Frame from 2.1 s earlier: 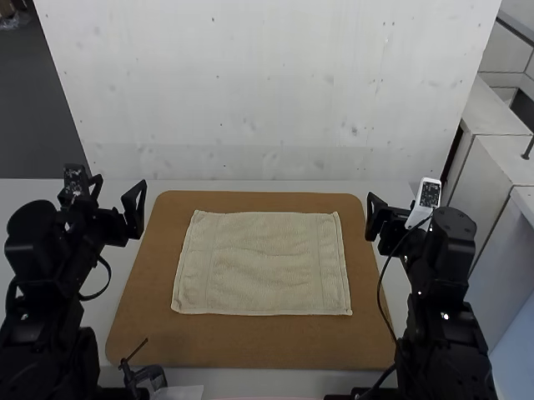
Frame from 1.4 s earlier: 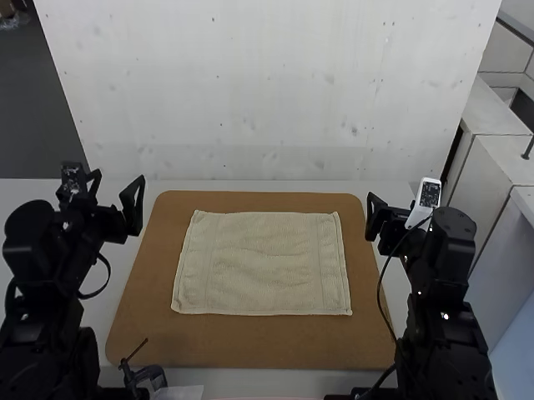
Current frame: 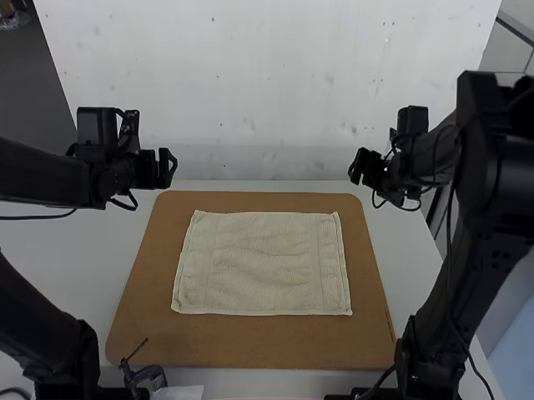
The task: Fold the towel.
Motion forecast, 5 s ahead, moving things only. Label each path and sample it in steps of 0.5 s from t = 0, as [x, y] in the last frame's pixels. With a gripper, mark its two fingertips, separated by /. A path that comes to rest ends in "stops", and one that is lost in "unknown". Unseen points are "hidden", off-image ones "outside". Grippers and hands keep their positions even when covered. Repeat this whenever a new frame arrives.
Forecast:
left gripper: [177, 162]/[171, 177] [173, 165]/[168, 181] [173, 168]/[168, 183] [173, 167]/[168, 183] [172, 166]/[167, 182] [180, 176]/[173, 191] [193, 202]/[177, 210] [204, 234]/[176, 231] [206, 233]/[180, 228] [199, 228]/[194, 227] [199, 233]/[194, 231]
right gripper: [350, 175]/[367, 187] [328, 201]/[357, 220] [315, 217]/[345, 230] [321, 222]/[341, 229] [327, 225]/[336, 227] [329, 227]/[333, 229] [328, 230]/[332, 231] stops

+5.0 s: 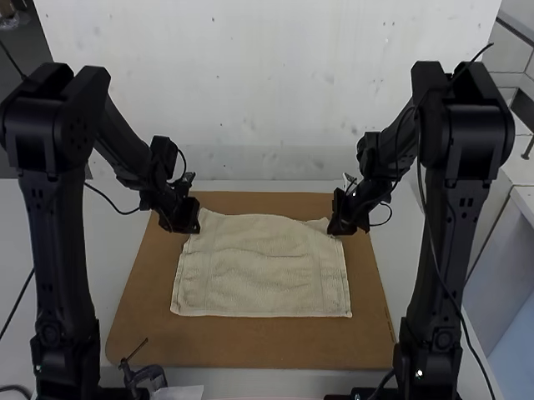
beige towel: [262, 267] [260, 255] [259, 244] [259, 238] [258, 247] [258, 256] [258, 263] [258, 268] stops
left gripper: [199, 233]/[194, 231] [198, 216]/[194, 215] [198, 208]/[194, 208] [191, 197]/[187, 197] [185, 216]/[181, 216] [183, 234]/[179, 234] [184, 247]/[180, 247] [186, 257]/[177, 256] [190, 246]/[167, 246] [187, 215]/[172, 221] [185, 204]/[173, 212]
right gripper: [328, 233]/[332, 234] [327, 215]/[331, 217] [328, 202]/[332, 204] [331, 199]/[335, 201] [334, 218]/[338, 221] [336, 234]/[340, 237] [336, 249]/[340, 251] [333, 261]/[343, 266] [326, 258]/[355, 272] [328, 258]/[359, 273] [323, 269]/[356, 283]

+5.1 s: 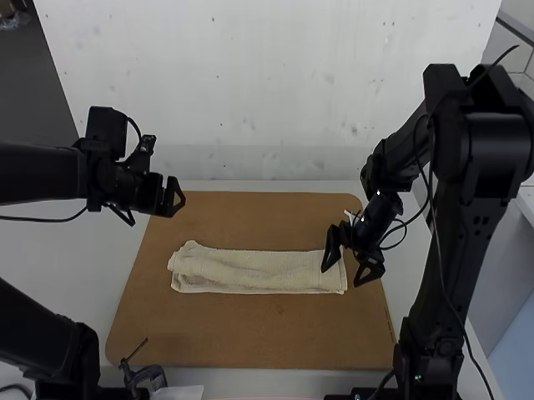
beige towel: [258, 270] [258, 270] [258, 270] [257, 270] [253, 269] [265, 267] [291, 262] [319, 258] [348, 253] [343, 248] [328, 245]
right gripper: [322, 272]/[355, 286] [322, 272]/[352, 286] [322, 273]/[349, 286] [319, 271]/[341, 279] [310, 267]/[325, 270] [326, 263]/[335, 265] [353, 259]/[361, 261] [381, 255]/[388, 258] [409, 251]/[416, 254] [394, 229]/[400, 232] [343, 216]/[350, 218]

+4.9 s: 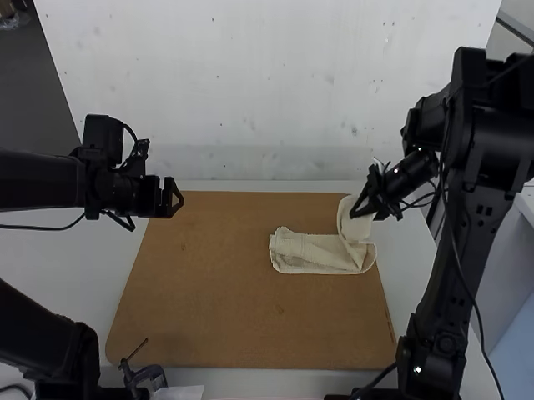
beige towel: [330, 245] [316, 245] [307, 244] [305, 247] [305, 248] [300, 248] stops
left gripper: [183, 202]/[171, 212] [184, 200]/[171, 210] [184, 200]/[172, 210] [182, 197]/[170, 208] [179, 193]/[169, 204] [180, 193]/[169, 204] [180, 193]/[169, 204] [177, 191]/[165, 203] [174, 194]/[163, 207] [170, 180]/[159, 195] [166, 166]/[155, 183]
right gripper: [350, 216]/[357, 218] [314, 217]/[320, 219] [290, 217]/[297, 219] [279, 223]/[287, 227] [266, 222]/[294, 248] [302, 183]/[319, 201] [287, 221]/[290, 224] [271, 243]/[275, 247] [261, 258]/[265, 260] [289, 213]/[296, 222] [317, 169]/[327, 184]

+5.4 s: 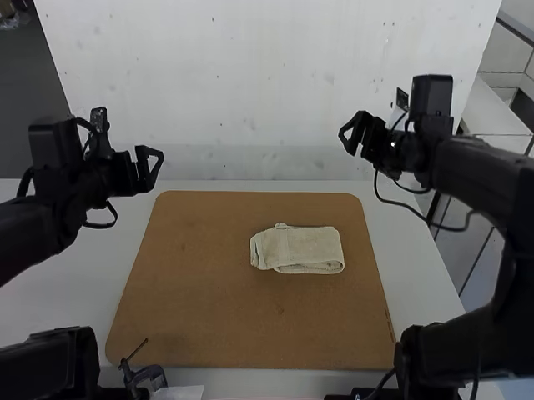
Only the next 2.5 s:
left gripper: [163, 154]/[152, 174] [158, 173]/[119, 171] [146, 173]/[103, 166] [144, 180]/[102, 175] stops
right gripper: [339, 134]/[351, 154] [377, 153]/[379, 175] [384, 162]/[405, 180] [379, 177]/[421, 191] [374, 186]/[417, 198] [371, 191]/[416, 202]

